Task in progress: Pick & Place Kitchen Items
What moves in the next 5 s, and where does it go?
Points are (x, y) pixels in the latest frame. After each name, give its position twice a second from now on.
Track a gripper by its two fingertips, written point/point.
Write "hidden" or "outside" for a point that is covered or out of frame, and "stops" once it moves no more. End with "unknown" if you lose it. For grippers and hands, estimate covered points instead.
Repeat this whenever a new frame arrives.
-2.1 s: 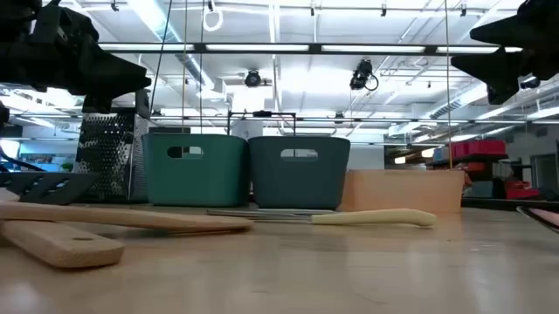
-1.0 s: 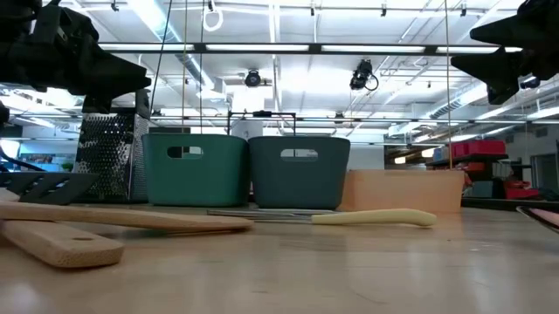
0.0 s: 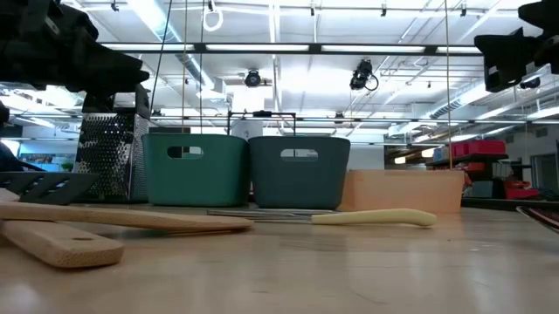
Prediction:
robot's left gripper: (147, 74)/(141, 64) (118, 57)/(108, 43) (62, 35)/(41, 20) (4, 129)/outside (2, 157)/outside (26, 152)/outside (55, 136)/outside (68, 182)/(37, 156) (84, 219)/(61, 200) (89, 239)/(69, 226) (83, 251)/(68, 247)
robot's right gripper: (521, 11)/(475, 41) outside/(475, 19) outside/(476, 2) outside/(476, 0) outside/(472, 6) outside/(459, 23) stops

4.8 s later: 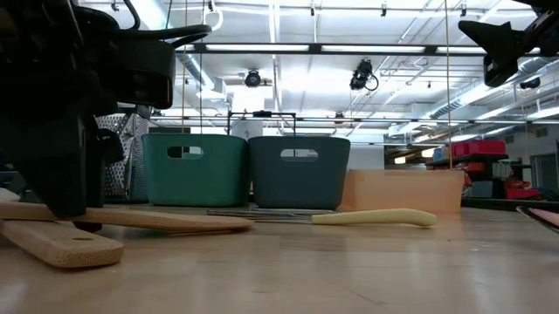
slotted wooden spoon: (109, 217) (117, 215) (121, 215) (130, 159) (148, 89) (138, 51) (128, 14) (150, 24) (179, 44) (190, 85) (199, 124)
robot's left gripper: (87, 243)/(72, 234) (82, 252)/(73, 250) (88, 249)/(82, 247) (131, 166)/(126, 164) (183, 85)/(183, 81) outside (171, 1)/outside (170, 6)/outside (187, 38)/(191, 33) (203, 71)/(208, 66) (213, 107)/(218, 103)

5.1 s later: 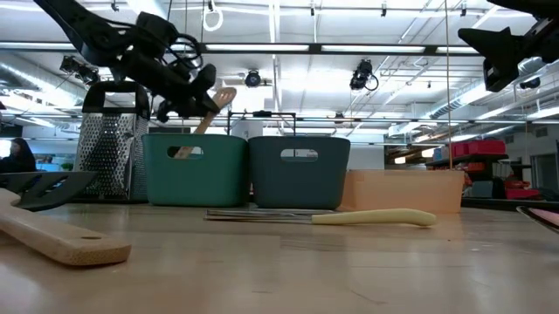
slotted wooden spoon: (200, 131) (206, 136) (194, 173) stops
robot's left gripper: (214, 114)/(220, 110) (215, 124)/(221, 121) (213, 125)/(221, 121) (224, 114)/(230, 109) (229, 77)/(231, 69) (232, 45)/(228, 32) (217, 59)/(209, 43) (186, 76)/(172, 63) (186, 128)/(174, 122) (218, 148)/(207, 147) (220, 150)/(214, 149)

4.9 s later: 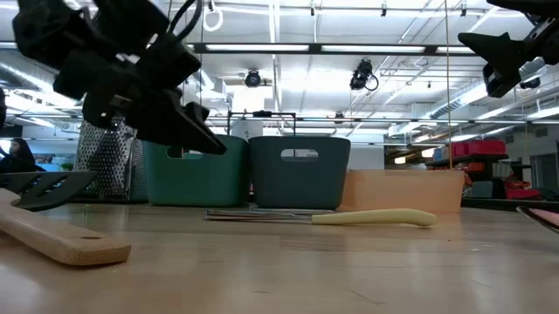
robot's left gripper: (225, 151)/(218, 150) (216, 155)/(209, 154) (221, 179)/(216, 180) (224, 180)/(219, 182) (224, 181)/(219, 183) (224, 182)/(218, 183) (238, 199)/(230, 203) (240, 209)/(231, 215) (253, 227)/(246, 232) (251, 230)/(243, 235) (249, 233)/(241, 237)
robot's right gripper: outside/(459, 37) outside/(459, 37) (474, 16)/(452, 53) (439, 42)/(428, 73) (406, 66)/(402, 93) (380, 69)/(378, 93) stops

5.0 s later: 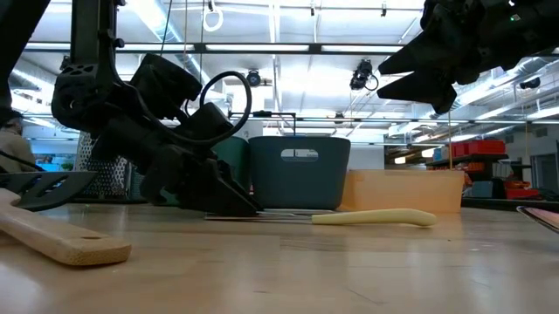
robot's left gripper: (249, 233)/(241, 237) (246, 236)/(242, 238) (246, 235)/(244, 237) (247, 234)/(245, 236) (248, 233)/(245, 235) (249, 231)/(246, 233) (250, 230)/(247, 232) (250, 229)/(248, 230) (255, 218)/(253, 218) (261, 203)/(259, 203) (263, 199)/(260, 199)
robot's right gripper: (379, 71)/(377, 95) (379, 71)/(377, 95) (378, 130)/(381, 145) (351, 161)/(355, 172) (355, 187)/(360, 194) (351, 202)/(356, 209) (331, 226)/(336, 225) (337, 231)/(341, 227) (337, 232)/(342, 227) (337, 232)/(342, 227) (341, 233)/(342, 231)

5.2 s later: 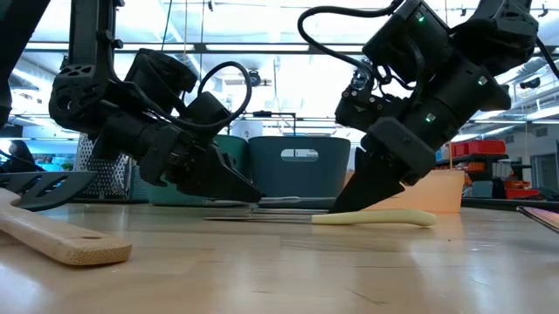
silver table knife: (279, 203) (281, 204) (282, 198) (277, 162) (285, 103) (295, 82) (299, 83) (303, 90) (307, 101) (313, 115) (310, 131)
robot's left gripper: (263, 199)/(260, 199) (270, 182)/(263, 177) (268, 99)/(255, 80) (259, 43)/(240, 15) (259, 40)/(238, 11) stops
robot's right gripper: (338, 231)/(339, 230) (335, 220)/(336, 219) (332, 215)/(334, 215) (307, 174)/(310, 173) (311, 102)/(315, 104) (314, 82)/(320, 85) (309, 82)/(316, 85) (300, 93)/(307, 96) (301, 103)/(308, 106) (300, 123)/(307, 125) (298, 137)/(305, 139)

